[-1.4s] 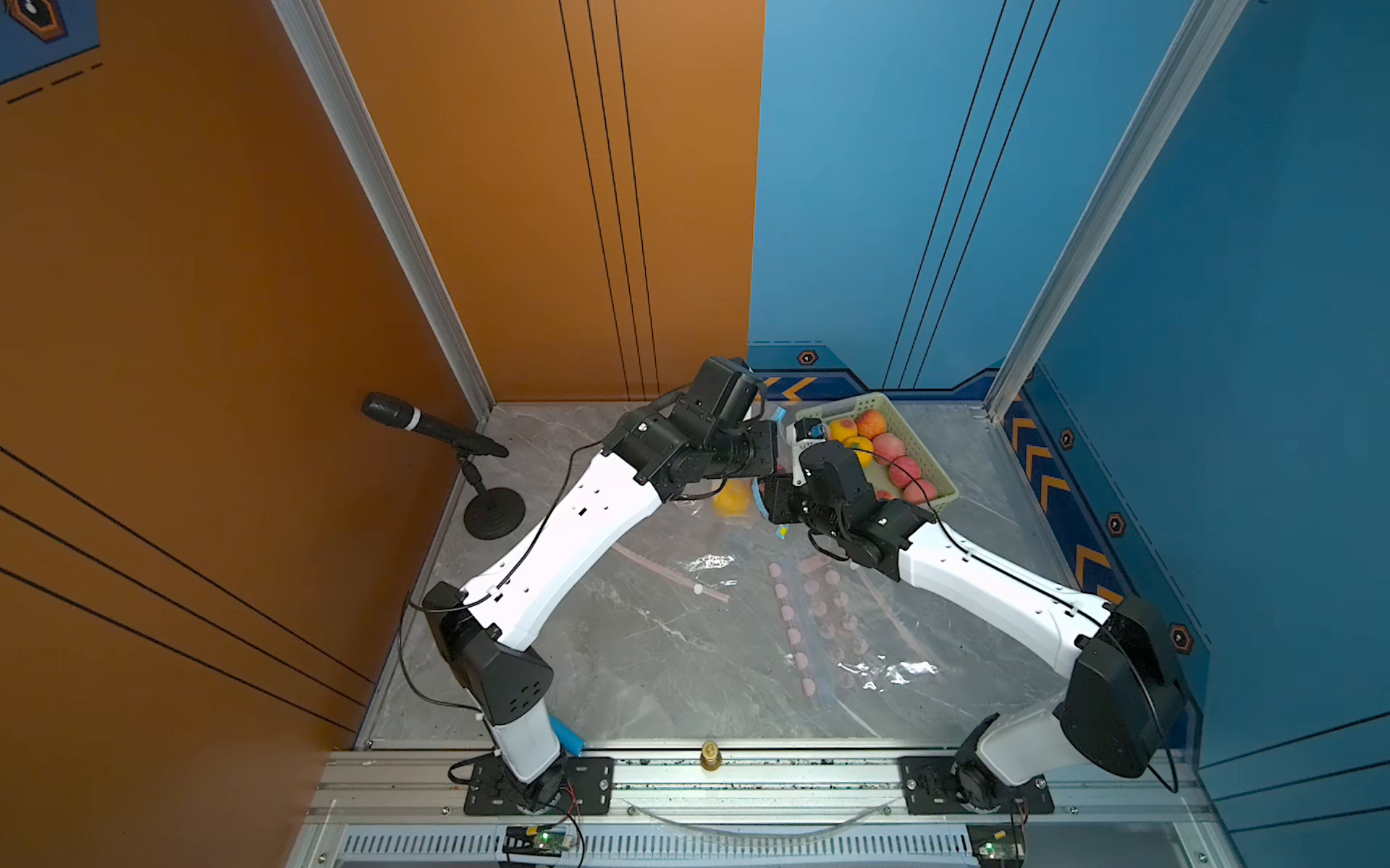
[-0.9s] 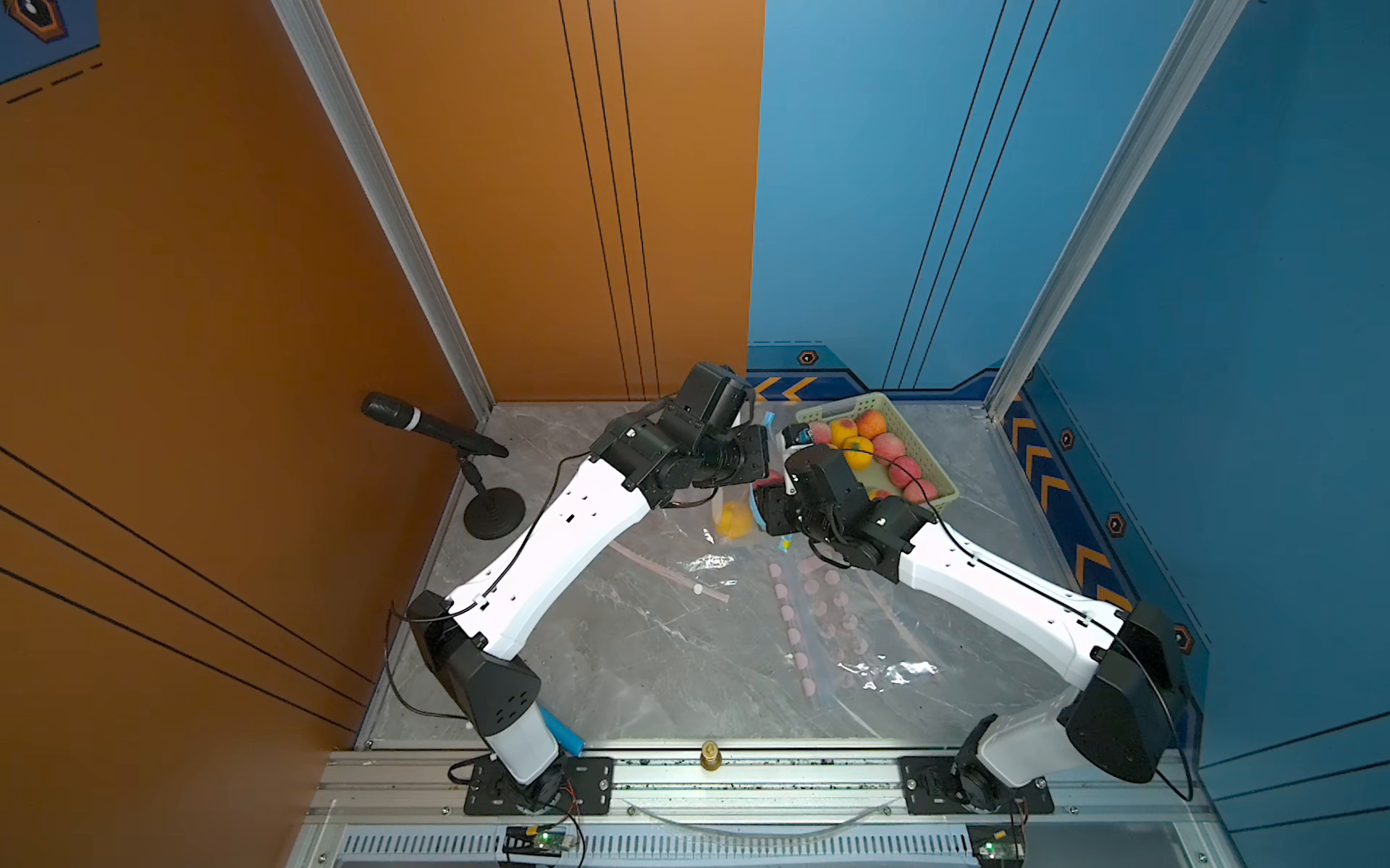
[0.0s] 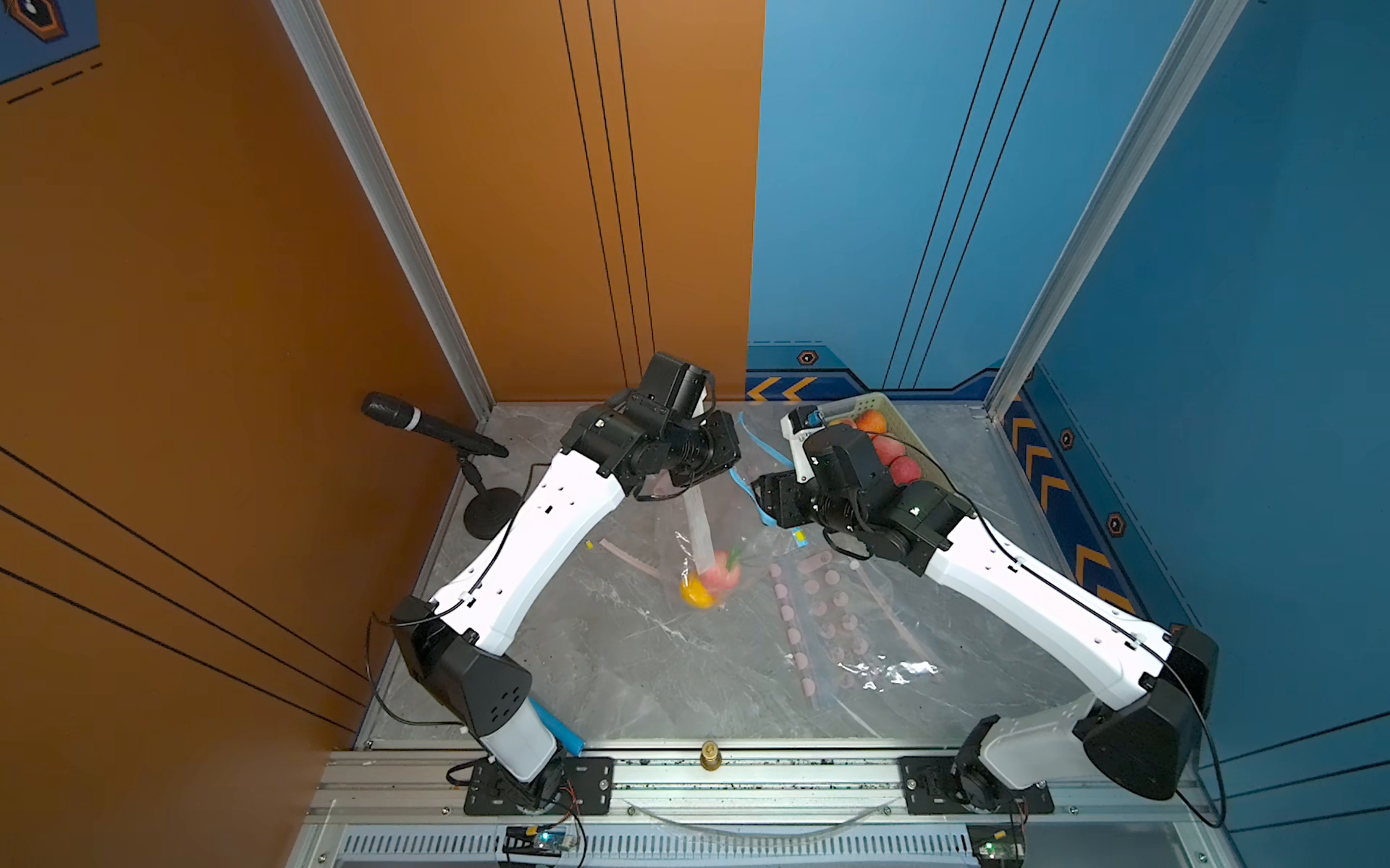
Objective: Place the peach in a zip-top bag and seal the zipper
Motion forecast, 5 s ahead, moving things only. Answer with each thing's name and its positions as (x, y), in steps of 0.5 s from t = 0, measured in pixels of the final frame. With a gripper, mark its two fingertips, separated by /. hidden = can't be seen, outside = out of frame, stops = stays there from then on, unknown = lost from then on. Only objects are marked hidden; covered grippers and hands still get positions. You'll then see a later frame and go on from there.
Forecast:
yellow fruit: (699, 590) (713, 598) (727, 606) (738, 612) stops
yellow-orange fruit: hidden hidden hidden (877, 503) (877, 503) (877, 503) (867, 484) (851, 453) (834, 421) (784, 451) (754, 470)
robot's right gripper: (751, 489)/(793, 481) (784, 457)/(825, 455) (873, 428)/(912, 442) (868, 465)/(910, 472) (864, 494)/(907, 493) (862, 504)/(900, 502) (865, 502)/(893, 501) (865, 456)/(896, 454) (822, 421)/(853, 418) (747, 450)/(773, 442) (736, 472)/(762, 465)

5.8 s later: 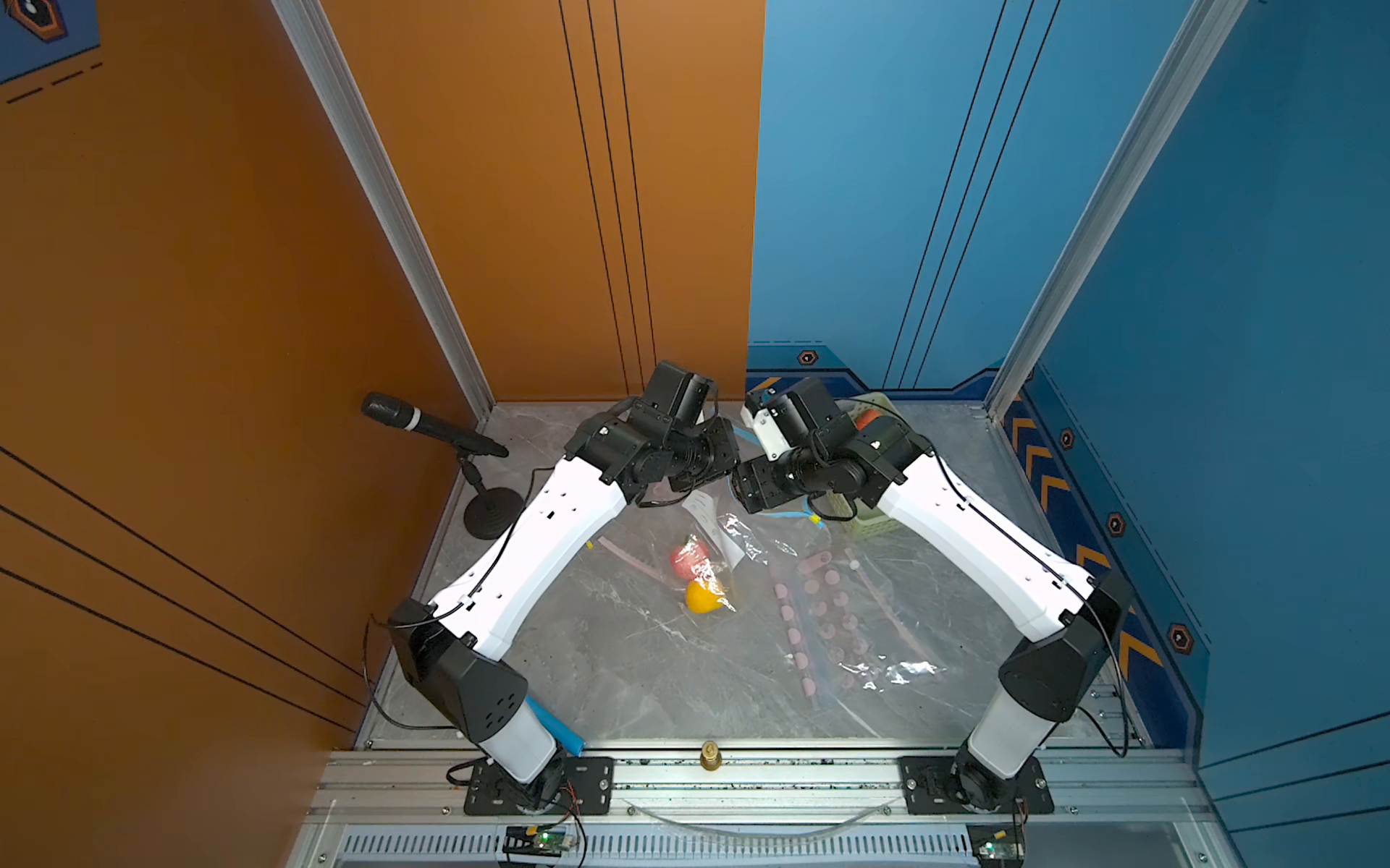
clear zip-top bag with blue zipper: (738, 527) (738, 527) (739, 525) (742, 521) (749, 513) (755, 505) (745, 506) stops
yellow fruit: (704, 595) (704, 595) (704, 594) (709, 587) (723, 572) (737, 557) (723, 556) stops
pink peach: (691, 562) (691, 562) (691, 561) (695, 554) (708, 548) (720, 541) (706, 540) stops
yellow-orange fruit: hidden (767, 510) (768, 510) (766, 513) (764, 529) (761, 545) (736, 560) stops
robot's right gripper: (732, 491)/(775, 473) (738, 484)/(782, 467) (784, 462)/(824, 452) (796, 474)/(797, 474) (828, 436)/(830, 436) (821, 450)/(823, 450) (802, 449)/(834, 441) (890, 405)/(927, 410) (904, 466)/(941, 465) (906, 482)/(943, 479) (902, 496)/(936, 492)

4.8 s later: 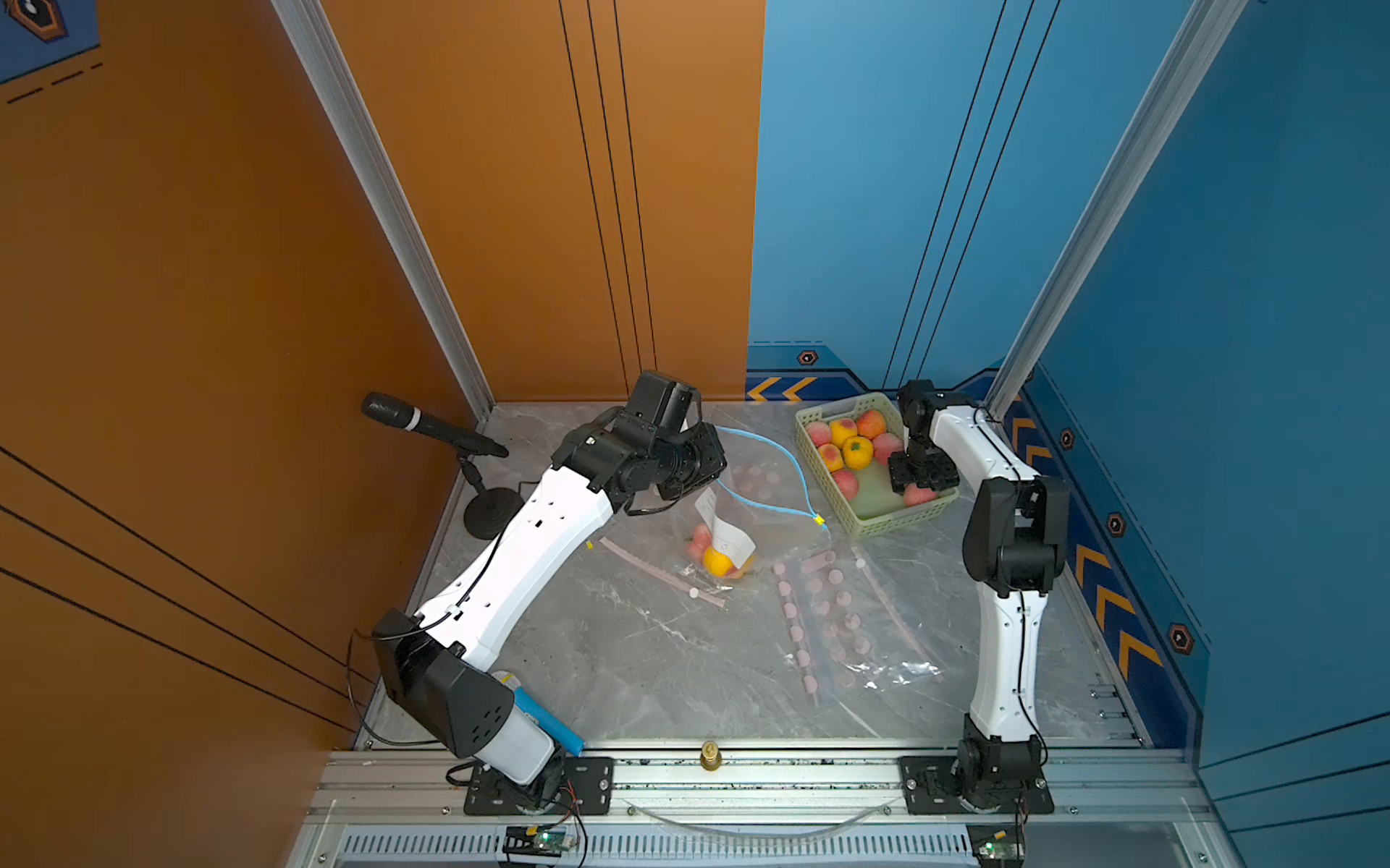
clear zip-top bag with blue zipper: (745, 510) (745, 510) (745, 510) (745, 510) (745, 510) (745, 510) (745, 510) (743, 510) (738, 506) (719, 478) (739, 499)
yellow fruit: (717, 562) (717, 562) (717, 562) (717, 562) (717, 562) (717, 562) (717, 562) (713, 562) (709, 560) (687, 527) (720, 537)
pink peach: (702, 542) (702, 542) (702, 542) (702, 542) (702, 542) (702, 542) (702, 542) (702, 544) (700, 545) (685, 506) (728, 517)
yellow-orange fruit: (734, 564) (734, 564) (734, 564) (734, 564) (734, 564) (734, 564) (734, 564) (734, 564) (734, 562) (713, 531) (735, 547)
pink peach: (917, 493) (912, 493) (912, 493) (898, 451) (832, 423) (760, 445) (754, 460) (736, 512) (730, 523) (719, 497) (753, 523)
robot's left gripper: (722, 464)/(723, 464) (722, 465)/(723, 464) (722, 465)/(723, 464) (722, 465)/(723, 464) (722, 464)/(723, 464) (722, 464)/(723, 464) (722, 464)/(723, 464) (722, 464)/(723, 464) (713, 458)/(714, 458) (711, 436)/(712, 436) (740, 461)/(741, 462)
robot's right gripper: (903, 492)/(939, 488) (898, 498)/(931, 495) (900, 498)/(926, 496) (889, 455)/(917, 453) (821, 417)/(849, 413) (750, 450)/(776, 441) (738, 463)/(769, 452) (735, 464)/(774, 450) (788, 467)/(827, 451) (809, 457)/(840, 447) (777, 453)/(807, 440)

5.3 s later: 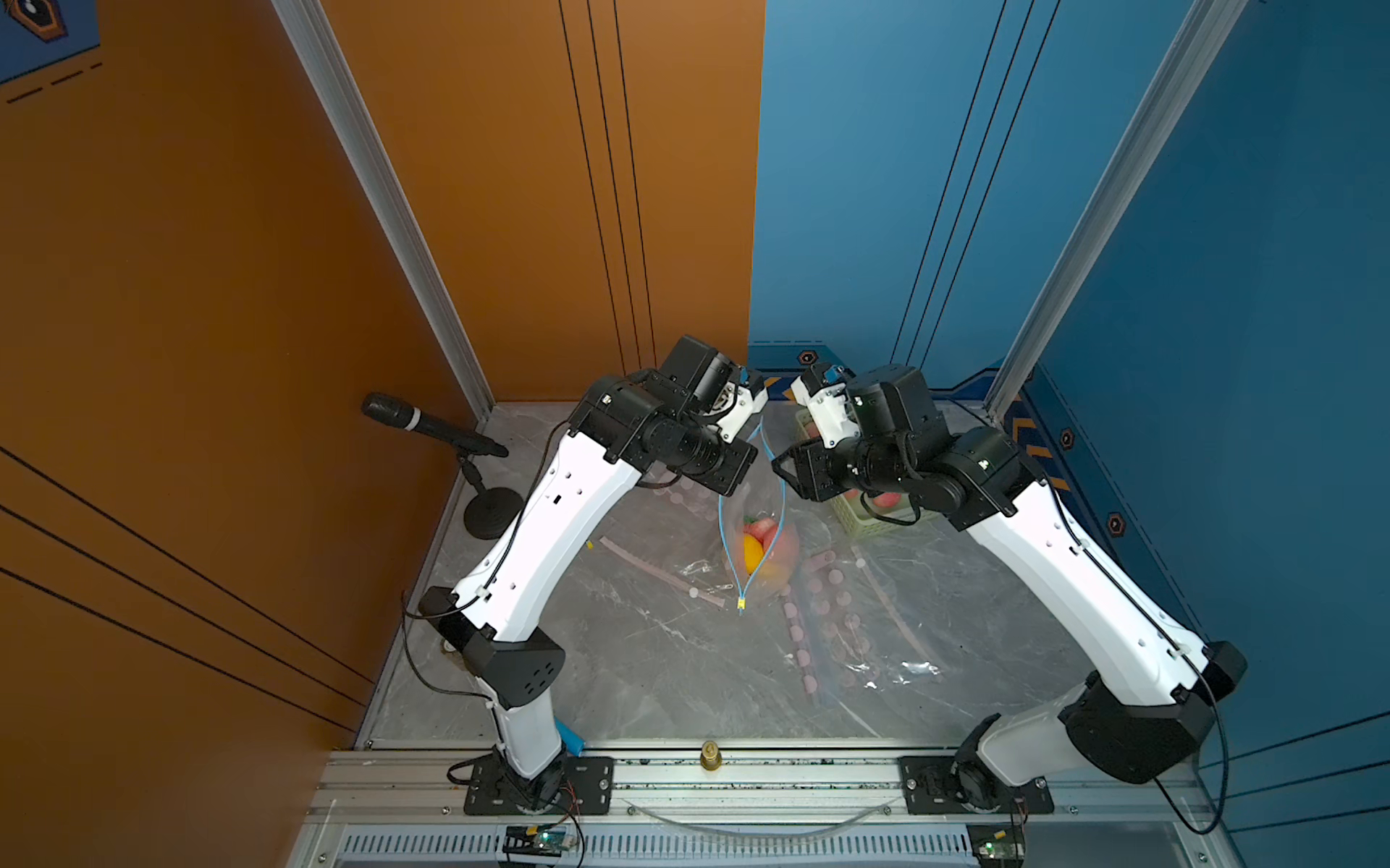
clear zip-top bag with blue zipper: (758, 521) (757, 516) (751, 516) (764, 503) (769, 502) (774, 500) (765, 511) (775, 526) (781, 535) stops
pink peach: (762, 532) (753, 530) (741, 532) (758, 532) (763, 526) (767, 526) (737, 546) stops
yellow-orange fruit: (756, 564) (744, 558) (723, 551) (758, 562) (765, 563) (767, 564) (739, 589) (727, 589) stops
pink peach: (780, 547) (772, 539) (769, 536) (775, 532) (781, 532) (783, 533) (768, 567) (761, 580) stops
robot's left gripper: (743, 474)/(744, 474) (756, 473)/(757, 473) (708, 459)/(744, 471) (678, 504)/(734, 530) (752, 554)/(790, 589) (752, 542)/(756, 545) (708, 491)/(709, 492) (748, 495)/(749, 496) (743, 498)/(743, 499) stops
robot's right gripper: (774, 466)/(800, 456) (782, 472)/(786, 471) (785, 472)/(786, 472) (793, 453)/(793, 454) (793, 447)/(794, 447) (794, 448)/(794, 448) (800, 451)/(801, 452) (832, 471)/(866, 469) (772, 497)/(793, 472) (735, 491)/(744, 468) (720, 498)/(724, 482)

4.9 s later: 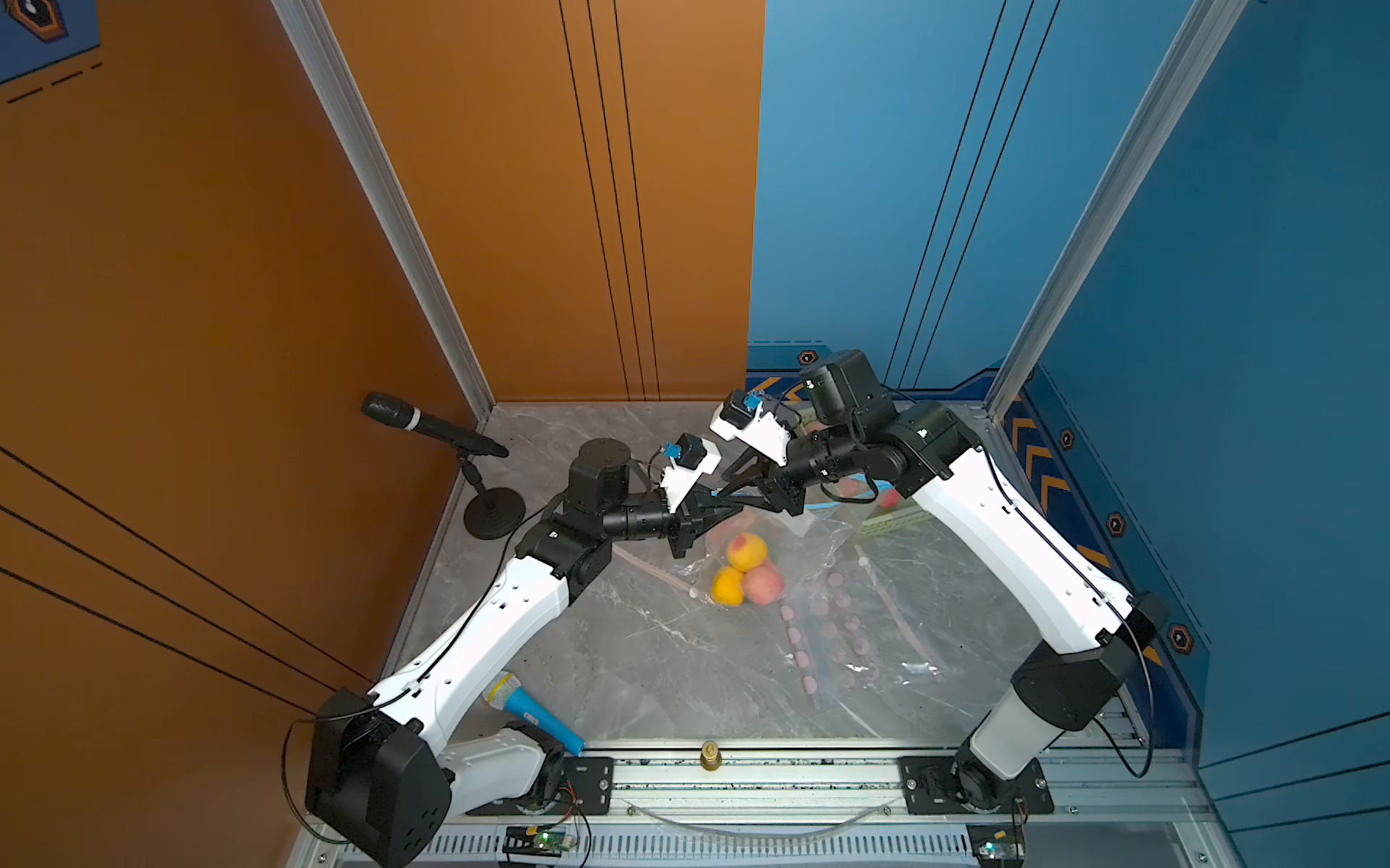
clear zip-top bag with blue zipper: (784, 540) (782, 538) (782, 538) (775, 538) (767, 538) (761, 538) (747, 545) (738, 543) (719, 540) (710, 538) (707, 536)
yellow fruit: (747, 551) (745, 549) (746, 548) (735, 548) (726, 548) (724, 545) (712, 556) (709, 554) (704, 554) stops
yellow-orange fruit: (728, 586) (725, 582) (725, 580) (712, 579) (701, 577) (698, 574) (684, 582) (681, 580) (675, 582) stops
pink peach: (762, 584) (758, 584) (758, 583) (745, 583) (734, 582) (730, 580) (715, 590) (709, 588) (704, 589) stops
robot's left gripper: (741, 506)/(741, 507) (738, 504)/(739, 505) (739, 505)/(739, 506) (731, 494)/(731, 495) (728, 494)/(729, 495) (715, 492)/(715, 493) (705, 490)/(706, 491) (693, 486)/(693, 487) (678, 481)/(679, 482) (669, 480)/(669, 480) (663, 479)/(664, 480)
robot's right gripper: (721, 497)/(725, 480) (720, 502)/(724, 488) (717, 495)/(718, 490) (719, 488)/(719, 485) (727, 488)/(728, 485) (737, 489)/(737, 486) (745, 493)/(746, 490) (756, 498)/(757, 495) (778, 500)/(779, 497) (797, 499)/(798, 496) (800, 506)/(802, 504)

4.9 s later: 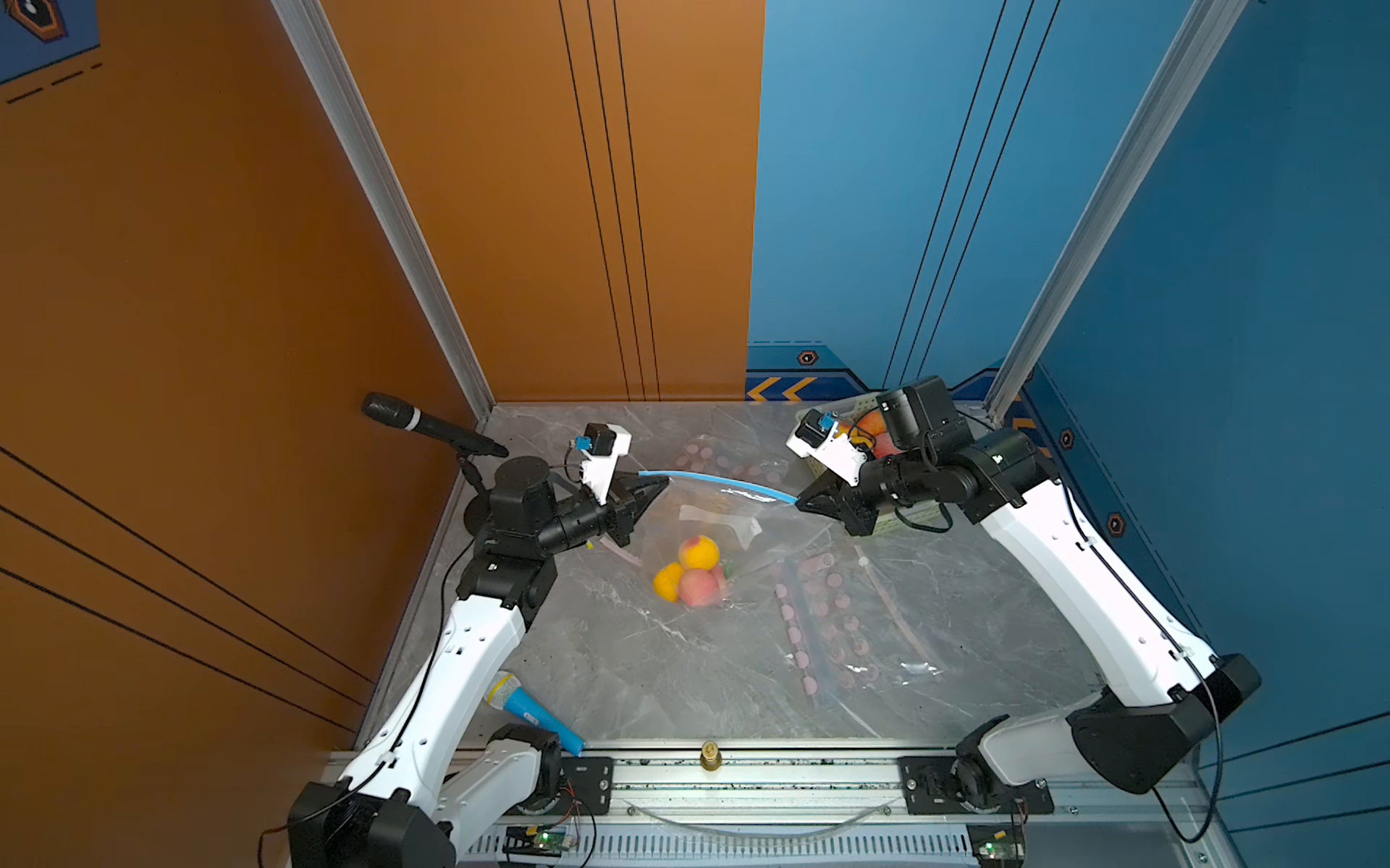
clear zip-top bag with blue zipper: (708, 536) (704, 536) (704, 536) (703, 536) (702, 537) (702, 540) (702, 539) (705, 535) (708, 544) (708, 547) (673, 481)
yellow fruit: (697, 553) (688, 551) (688, 551) (686, 551) (684, 551) (684, 551) (684, 549) (695, 546) (701, 559) (702, 560) (658, 504)
pink peach: hidden hidden hidden hidden (699, 579) (699, 579) (699, 578) (706, 572) (712, 588) (712, 591) (681, 528)
yellow-orange fruit: (671, 582) (662, 579) (662, 579) (660, 580) (658, 582) (658, 582) (658, 578) (667, 572) (672, 585) (673, 586) (640, 539)
pink peach: (699, 588) (691, 586) (690, 586) (688, 586) (686, 586) (686, 586) (685, 584) (691, 580) (695, 593) (695, 595) (667, 534)
robot's left gripper: (665, 479)/(666, 480) (656, 481)/(657, 482) (654, 480)/(655, 481) (652, 481)/(653, 481) (660, 487)/(661, 487) (662, 488)/(662, 489) (648, 479)/(669, 500) (677, 454)/(710, 508) (686, 464)/(709, 510) (696, 499)/(697, 501) (639, 427)/(640, 428)
robot's right gripper: (800, 504)/(802, 502) (804, 509)/(806, 506) (805, 510)/(806, 507) (805, 510)/(806, 507) (777, 526)/(790, 496) (757, 518)/(768, 493) (754, 511)/(754, 510) (747, 509)/(747, 508) (746, 521)/(746, 520) (745, 522)/(746, 519) (793, 465)/(830, 430)

